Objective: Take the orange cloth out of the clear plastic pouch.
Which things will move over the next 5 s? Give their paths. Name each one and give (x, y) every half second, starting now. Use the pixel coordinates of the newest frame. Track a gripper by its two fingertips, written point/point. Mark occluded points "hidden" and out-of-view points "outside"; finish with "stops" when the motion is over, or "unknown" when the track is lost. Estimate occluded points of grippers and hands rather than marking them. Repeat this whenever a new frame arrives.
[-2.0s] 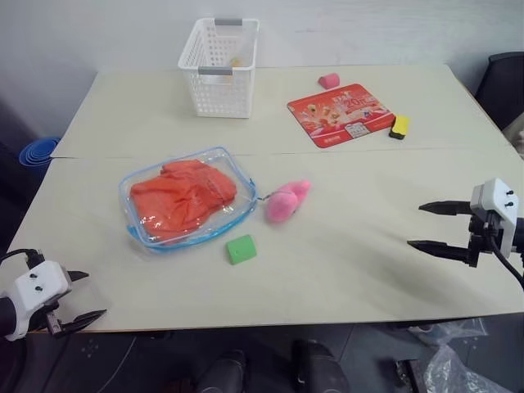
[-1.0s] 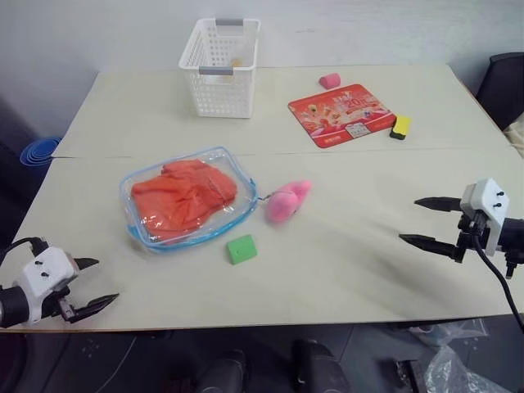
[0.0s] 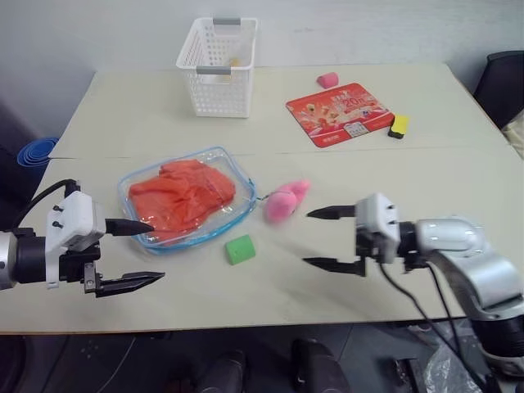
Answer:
green sponge block: (242, 249) (237, 250) (235, 250) (412, 217) (440, 235) (443, 239) (460, 244) hidden hidden (453, 244) (453, 244)
clear plastic pouch with blue trim: (187, 199) (182, 200) (178, 201) (183, 199) (185, 199) (184, 199) (194, 195) (195, 194) (220, 198) (278, 215) (301, 221)
orange cloth: (180, 197) (175, 198) (172, 200) (178, 197) (178, 197) (178, 197) (187, 191) (189, 191) (213, 197) (269, 209) (292, 214)
pink plush keychain: (285, 201) (281, 201) (278, 201) (283, 201) (283, 201) (283, 201) (292, 201) (290, 201) (306, 206) (367, 226) (395, 237)
left gripper: (155, 229)/(165, 274) (169, 233)/(173, 279) (176, 228)/(181, 274) (275, 214)/(276, 264) (275, 212)/(275, 259) (203, 215)/(214, 249) (160, 218)/(165, 242) (165, 234)/(167, 237) (193, 239)/(193, 243) (236, 249)/(235, 253) (250, 245)/(249, 257)
right gripper: (306, 215)/(302, 260) (242, 228)/(237, 264) (245, 240)/(242, 254) (419, 216)/(411, 225) (464, 238)/(432, 248) (391, 212)/(377, 251) (327, 202)/(327, 253) (326, 201)/(325, 249) (342, 202)/(338, 246) (376, 218)/(370, 261) (399, 223)/(390, 266)

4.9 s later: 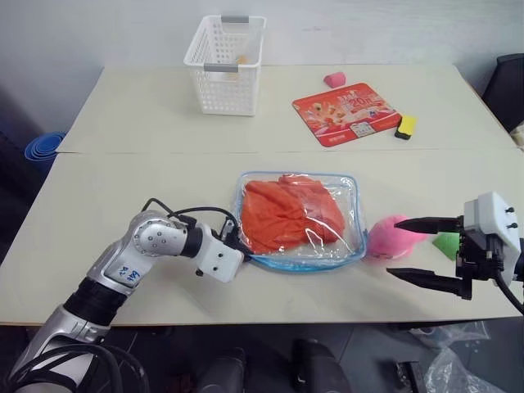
green sponge block: (453, 244) (455, 245) (443, 239) (445, 241) (445, 241) (445, 241) (448, 242) stops
pink plush keychain: (394, 237) (398, 237) (387, 232) (385, 232) (380, 189) (329, 271) (330, 277) (364, 290) (374, 296) (373, 298) (368, 294)
left gripper: (253, 253)/(251, 257) (237, 211)/(237, 255) (262, 215)/(257, 264) (266, 210)/(263, 257) (269, 206)/(267, 253) (272, 205)/(269, 251) (289, 219)/(284, 265) (319, 246)/(315, 288) (362, 263)/(349, 308) (373, 272)/(346, 326) (355, 283)/(346, 298)
right gripper: (393, 225)/(386, 269) (423, 213)/(406, 251) (424, 222)/(402, 245) (404, 229)/(391, 236) (404, 190)/(394, 196) (346, 264)/(343, 274) (341, 257)/(339, 295) (360, 252)/(357, 300) (410, 252)/(408, 299) (413, 223)/(410, 267) (387, 218)/(391, 258)

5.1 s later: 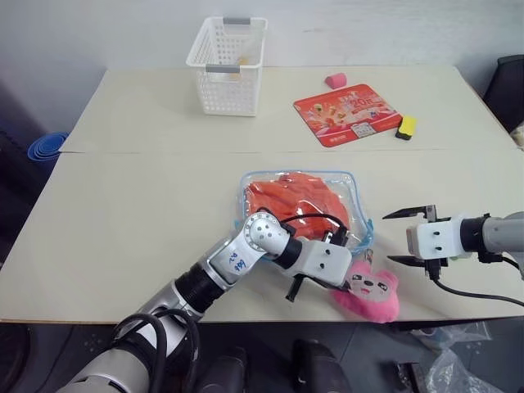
green sponge block: (451, 244) (448, 242) hidden hidden (444, 239) (444, 239) hidden (439, 236) (439, 236) hidden hidden
clear plastic pouch with blue trim: (305, 219) (300, 218) (299, 217) (298, 217) (296, 216) (311, 196) (319, 204) (313, 214) (313, 214) (317, 214) (319, 215)
orange cloth: (296, 211) (292, 210) (291, 210) (290, 209) (288, 209) (305, 191) (314, 196) (305, 207) (305, 207) (309, 207) (312, 208)
pink plush keychain: (367, 293) (356, 299) (353, 296) (354, 295) (352, 291) (279, 251) (193, 220) (182, 258) (182, 255) (206, 278) (210, 269)
left gripper: (350, 286)/(347, 291) (340, 277)/(337, 283) (346, 280)/(335, 301) (352, 286)/(337, 307) (343, 285)/(338, 292) (264, 241)/(267, 251) (180, 214)/(183, 220) (165, 252)/(170, 260) (159, 234)/(169, 258) (265, 202)/(255, 246) (289, 211)/(275, 249)
right gripper: (382, 219)/(386, 257) (368, 216)/(375, 253) (362, 223)/(370, 261) (358, 220)/(365, 252) (357, 233)/(360, 237) (360, 233)/(364, 237) (373, 241)/(377, 246) (372, 241)/(376, 246) (400, 229)/(400, 272) (366, 222)/(346, 260) (362, 233)/(339, 269)

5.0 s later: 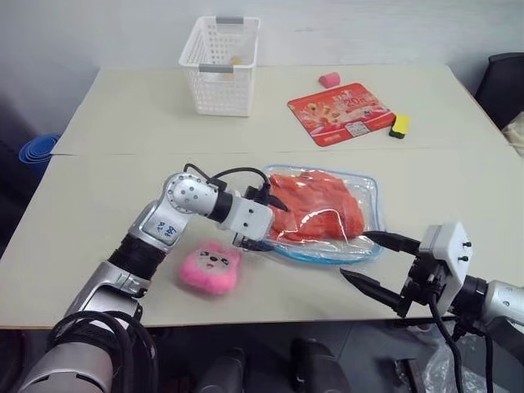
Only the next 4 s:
clear plastic pouch with blue trim: (319, 215) (323, 212) (325, 213) (326, 212) (324, 208) (320, 204) (322, 204) (324, 196) (271, 175)
orange cloth: (312, 208) (315, 205) (316, 205) (317, 205) (314, 203) (310, 199) (313, 198) (318, 226) (405, 248)
pink plush keychain: (210, 269) (210, 269) (211, 269) (214, 268) (217, 267) (224, 263) (226, 262) (232, 261) (232, 253)
left gripper: (289, 211)/(275, 249) (278, 233)/(277, 237) (285, 230)/(284, 235) (291, 221)/(292, 226) (294, 219)/(295, 223) (298, 213)/(299, 217) (299, 207)/(300, 211) (288, 204)/(288, 207) (239, 192)/(239, 196)
right gripper: (362, 233)/(339, 269) (361, 234)/(339, 272) (360, 227)/(333, 254) (358, 219)/(326, 232) (336, 204)/(309, 229) (307, 191)/(287, 224) (309, 210)/(305, 213) (326, 240)/(323, 243) (411, 261)/(408, 264)

